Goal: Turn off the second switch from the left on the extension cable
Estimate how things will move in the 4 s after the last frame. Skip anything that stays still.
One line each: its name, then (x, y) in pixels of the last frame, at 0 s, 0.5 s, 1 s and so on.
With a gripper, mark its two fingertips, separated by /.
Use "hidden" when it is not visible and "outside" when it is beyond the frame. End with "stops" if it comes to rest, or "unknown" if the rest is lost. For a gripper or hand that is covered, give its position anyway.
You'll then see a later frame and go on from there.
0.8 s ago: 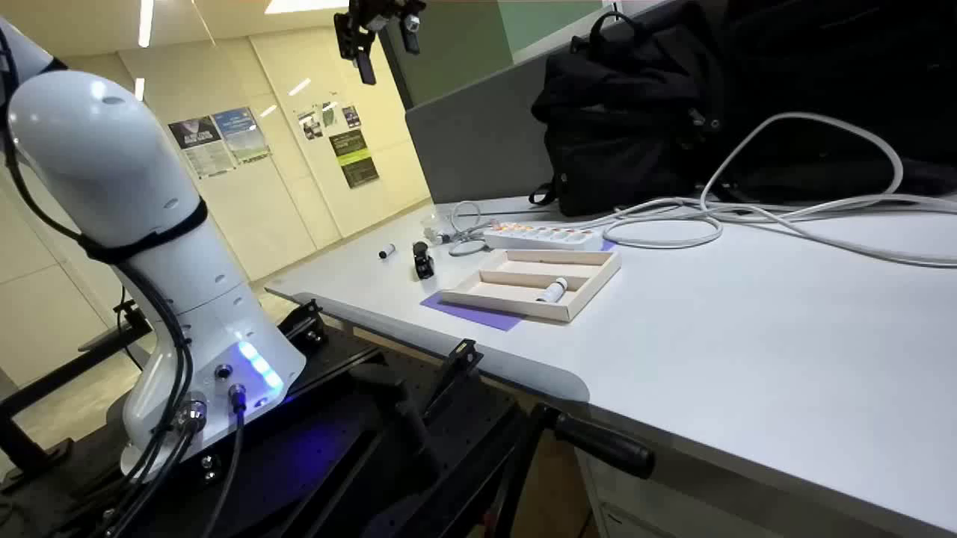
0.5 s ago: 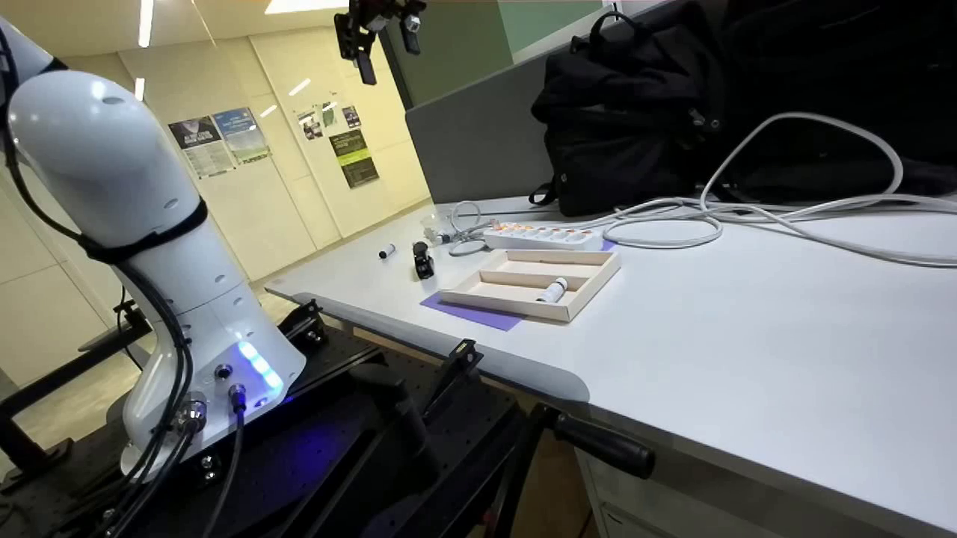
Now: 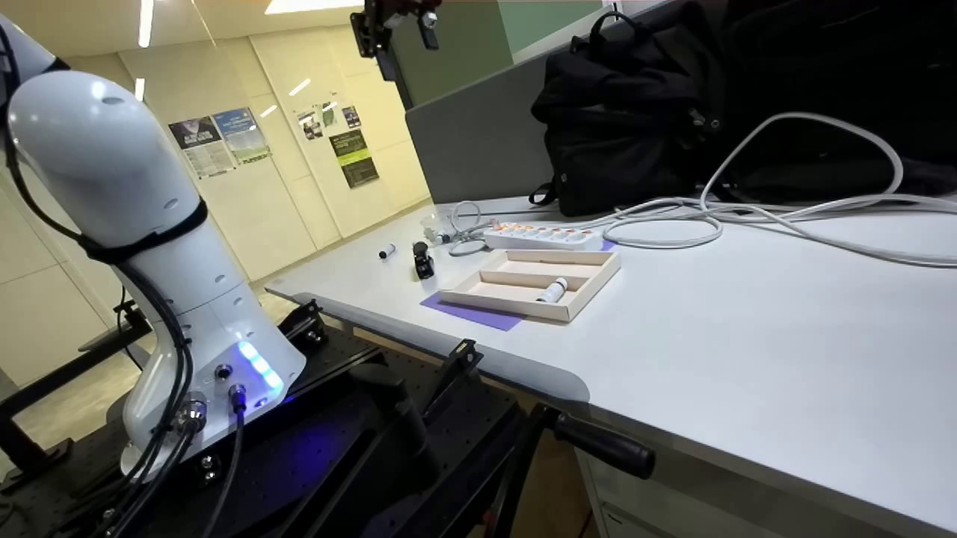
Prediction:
black robot gripper: (392, 79)/(432, 48) (490, 96)/(518, 79) (498, 117)/(518, 105) (500, 138)/(513, 131) (502, 158)/(507, 157) (506, 190)/(510, 189) (511, 217)/(516, 215) (514, 226)/(519, 224) (514, 227)/(519, 226)

